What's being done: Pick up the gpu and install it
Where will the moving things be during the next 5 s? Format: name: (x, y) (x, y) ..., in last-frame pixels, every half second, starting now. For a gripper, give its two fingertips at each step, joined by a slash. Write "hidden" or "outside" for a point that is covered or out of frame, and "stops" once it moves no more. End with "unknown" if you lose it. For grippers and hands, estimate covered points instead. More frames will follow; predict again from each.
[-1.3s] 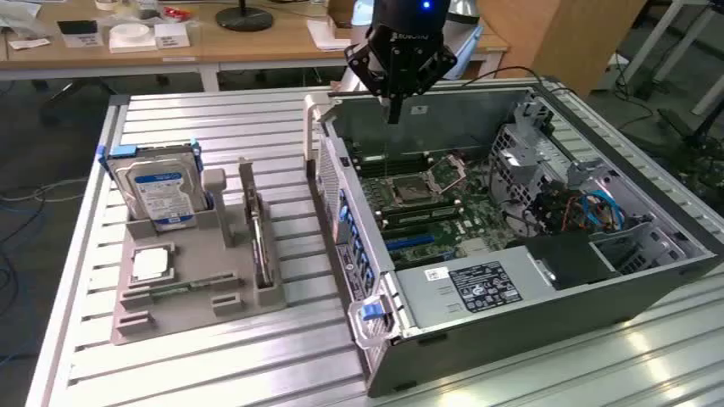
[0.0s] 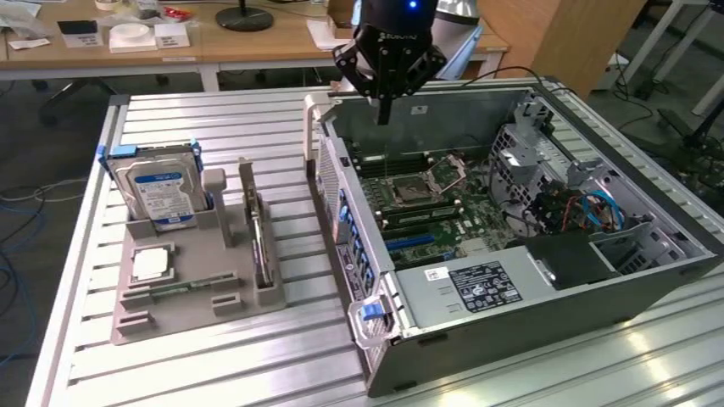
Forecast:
gripper: (381, 119)/(380, 119) (373, 119)/(373, 119) (365, 120)/(365, 120) (359, 121)/(359, 121) (353, 121)/(353, 121) (348, 122)/(347, 122) (342, 122)/(342, 122) (336, 122)/(336, 122) (331, 123)/(330, 123) (325, 123)/(325, 123) (320, 124)/(319, 124)

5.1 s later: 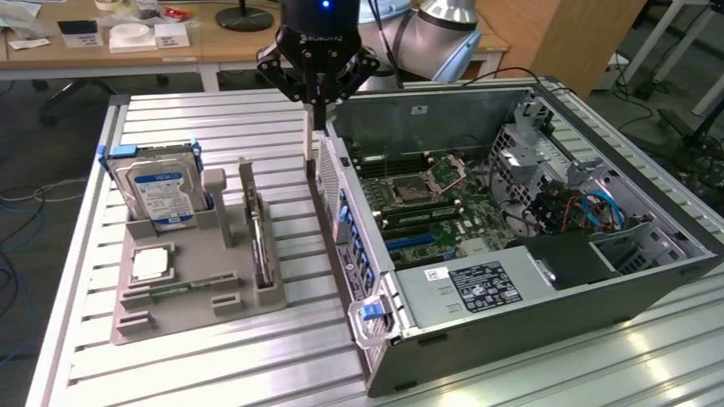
gripper: (318, 124)/(318, 124) (313, 125)/(312, 125) (307, 125)/(307, 125) (302, 126)/(301, 126) (296, 126)/(296, 126) (291, 127)/(290, 127) (286, 127)/(285, 127) (280, 128)/(279, 128) (273, 129)/(272, 129) (265, 129)/(265, 129) (259, 130)/(258, 130)

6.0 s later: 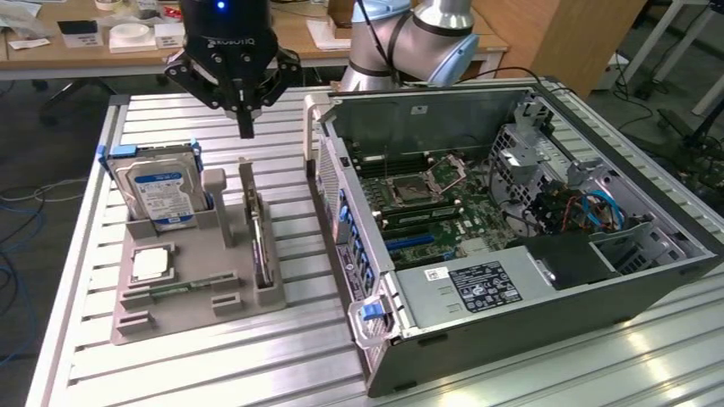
gripper: (247, 132)/(247, 132) (241, 132)/(241, 132) (235, 133)/(235, 133) (231, 133)/(231, 133) (231, 133)/(231, 133) (231, 133)/(231, 133) (233, 133)/(228, 134) (243, 133)/(219, 134) (252, 131)/(208, 133) (255, 133)/(204, 137) (255, 141)/(205, 145)

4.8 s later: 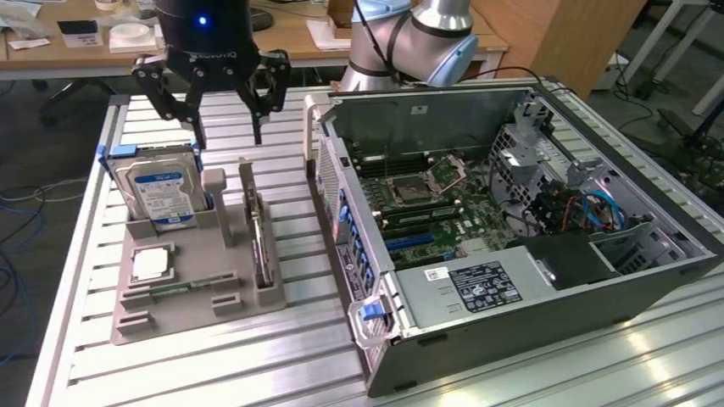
gripper: (254, 137)/(204, 142) (255, 146)/(205, 151) (257, 156)/(208, 161) (260, 161)/(212, 168) (261, 168)/(213, 174) (262, 173)/(214, 180) (262, 179)/(215, 186) (263, 185)/(217, 193) (263, 191)/(218, 199) (264, 196)/(219, 205) (265, 201)/(221, 210)

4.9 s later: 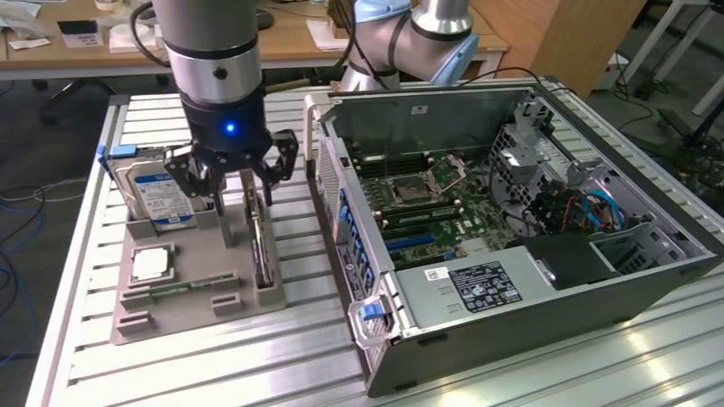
gripper: (265, 200)/(221, 209) (266, 205)/(222, 214) (267, 211)/(223, 220) (268, 216)/(225, 224) (269, 220)/(227, 229) (270, 223)/(228, 231) (270, 224)/(228, 231) (271, 228)/(229, 234) (271, 232)/(231, 238) (272, 236)/(232, 242) (273, 240)/(233, 246)

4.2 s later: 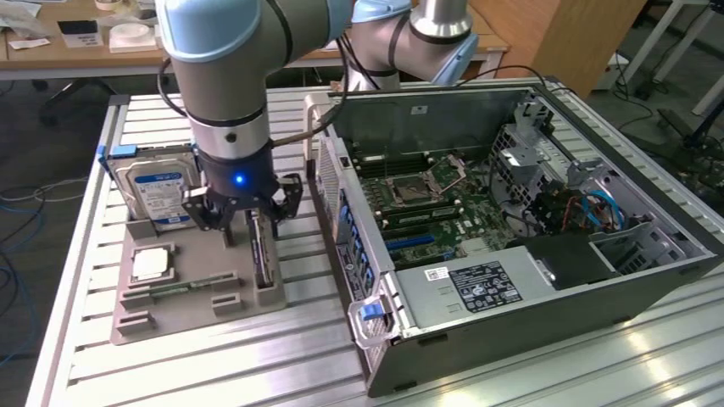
gripper: (272, 234)/(231, 240) (272, 238)/(232, 243) (273, 242)/(233, 247) (273, 242)/(233, 247) (273, 244)/(234, 250) (272, 245)/(238, 250) (272, 246)/(243, 250) stops

